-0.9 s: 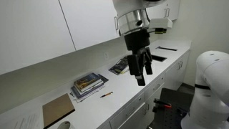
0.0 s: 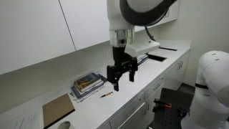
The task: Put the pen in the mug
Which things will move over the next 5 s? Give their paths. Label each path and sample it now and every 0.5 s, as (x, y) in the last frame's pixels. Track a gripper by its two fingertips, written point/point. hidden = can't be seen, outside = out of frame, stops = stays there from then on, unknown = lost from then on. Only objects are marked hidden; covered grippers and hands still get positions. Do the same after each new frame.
orange and black pen: (106, 95) (106, 95) (106, 95) (106, 95) (106, 95) (106, 95) (106, 95) (106, 95) (106, 94) (103, 94) (101, 93)
gripper: (130, 81)/(117, 90) (116, 85)/(103, 87) (112, 84)/(101, 83) (112, 83)/(101, 81) (111, 85)/(102, 81) (106, 90)/(100, 85) (107, 92)/(105, 86) (108, 93)/(107, 88) (108, 95)/(107, 91) (107, 94)/(106, 92) (104, 94)/(103, 93)

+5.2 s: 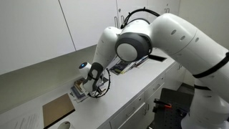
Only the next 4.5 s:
gripper: (100, 94)/(100, 93) (92, 95)/(91, 94) (91, 93)/(90, 92) (84, 98)/(82, 98) (70, 105)/(68, 105) (63, 111)/(61, 111) (65, 118)/(63, 119) (67, 123)/(64, 124) (70, 119)/(57, 122) (69, 112)/(53, 114)

